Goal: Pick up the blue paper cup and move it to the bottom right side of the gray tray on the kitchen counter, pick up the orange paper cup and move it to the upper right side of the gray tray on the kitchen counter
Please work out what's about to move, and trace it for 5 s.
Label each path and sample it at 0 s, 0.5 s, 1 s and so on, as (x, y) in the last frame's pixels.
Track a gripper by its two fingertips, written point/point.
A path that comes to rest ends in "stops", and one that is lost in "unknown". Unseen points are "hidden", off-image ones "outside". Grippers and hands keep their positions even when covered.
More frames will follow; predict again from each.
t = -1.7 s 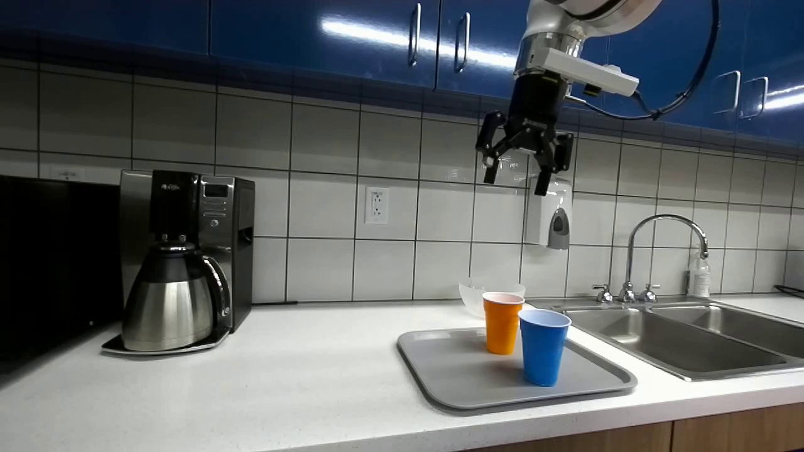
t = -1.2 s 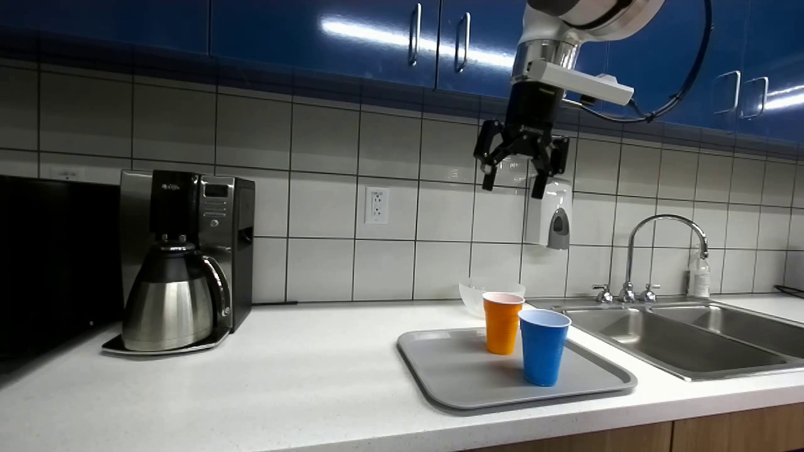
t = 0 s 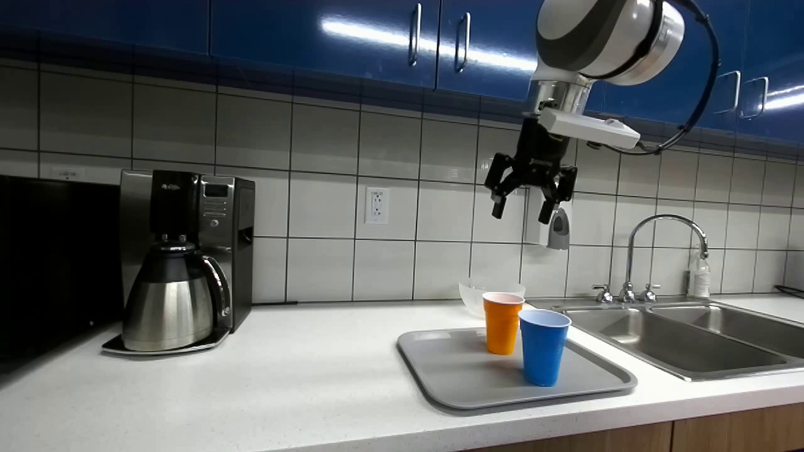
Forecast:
gripper: (540, 222)/(499, 218) (547, 240)/(506, 236) (548, 259)/(508, 256) (545, 276)/(506, 275) (546, 296)/(507, 296) (548, 310)/(509, 312) (551, 321)/(513, 325) (553, 331)/(514, 335) (553, 332)/(514, 336) (541, 338)/(524, 340) (532, 336)/(531, 336)

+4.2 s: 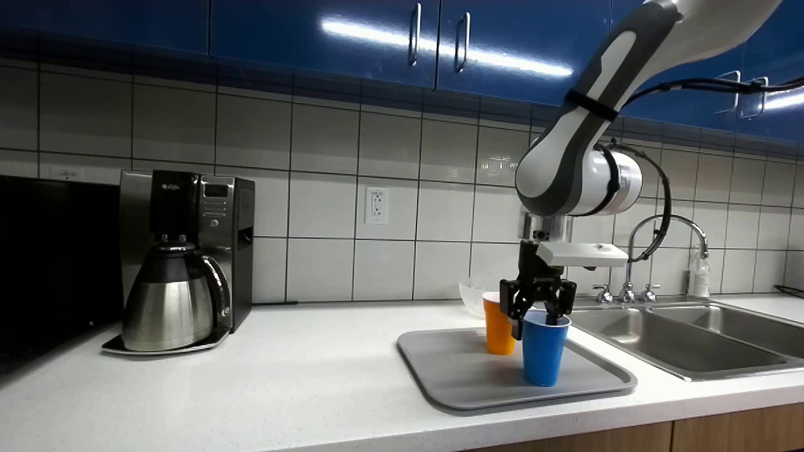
blue cup: (544, 347) (544, 340) (544, 333) (548, 326) (565, 316) (583, 307) (616, 310) (643, 322) (661, 338) (660, 348) (658, 349)
gripper: (548, 335)/(518, 338) (536, 339)/(528, 340) (532, 332)/(531, 332) (531, 313)/(530, 313) (545, 299)/(543, 299) (568, 296)/(567, 296) (599, 300)/(598, 300) (624, 311)/(623, 311) (642, 328)/(641, 328) (652, 337)/(645, 338) (664, 333)/(636, 337)

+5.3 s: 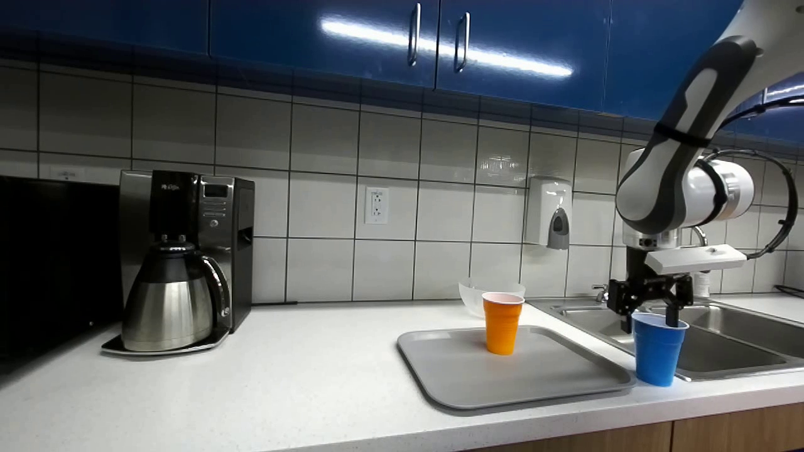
gripper: (668, 326)/(629, 332) (666, 315)/(626, 321) (657, 293)/(617, 300) (640, 282)/(603, 289) (612, 274)/(577, 281) (579, 280)/(546, 285) (552, 283)/(520, 287) (538, 295)/(506, 298) (531, 307)/(504, 310) (519, 312)/(511, 313) (514, 309)/(513, 310)

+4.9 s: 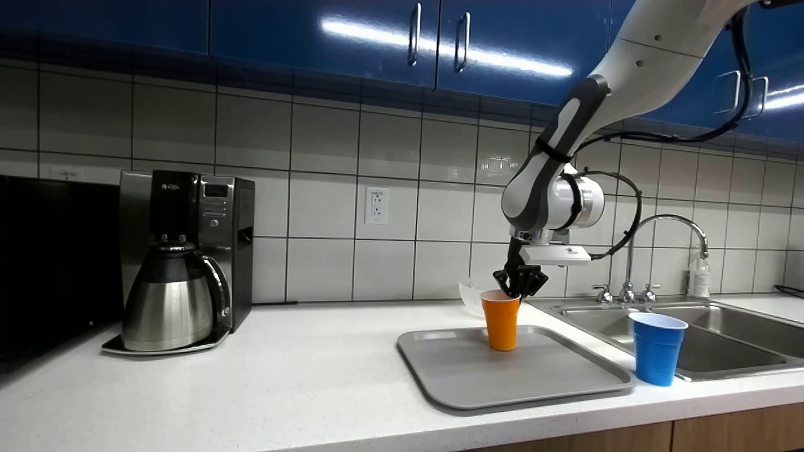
orange cup: (501, 319) (502, 313) (510, 300) (532, 296) (553, 294) (569, 299) (582, 306) (589, 314) (595, 320) stops
gripper: (514, 310)/(513, 310) (514, 304)/(513, 304) (524, 292)/(523, 292) (547, 286)/(546, 286) (566, 286)/(565, 286) (586, 290)/(584, 290) (598, 297)/(597, 297) (608, 306)/(607, 306) (613, 313)/(606, 313) (624, 311)/(595, 310) (629, 303)/(591, 302)

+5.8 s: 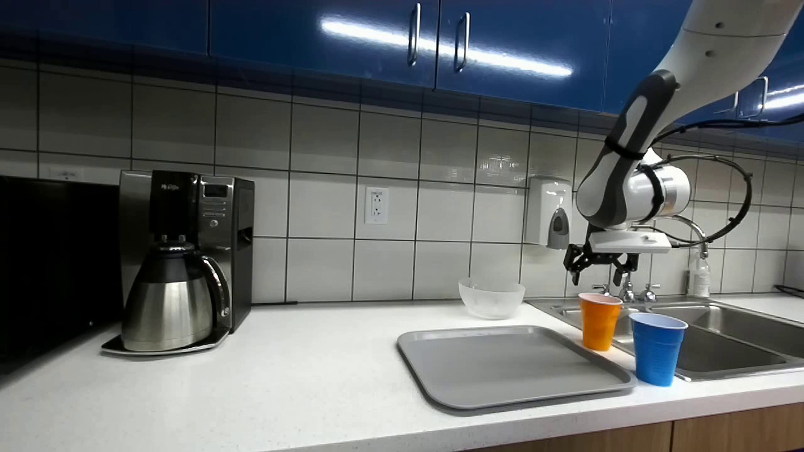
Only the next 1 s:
gripper: (614, 283)/(577, 284) (602, 273)/(565, 274) (600, 263)/(562, 265)

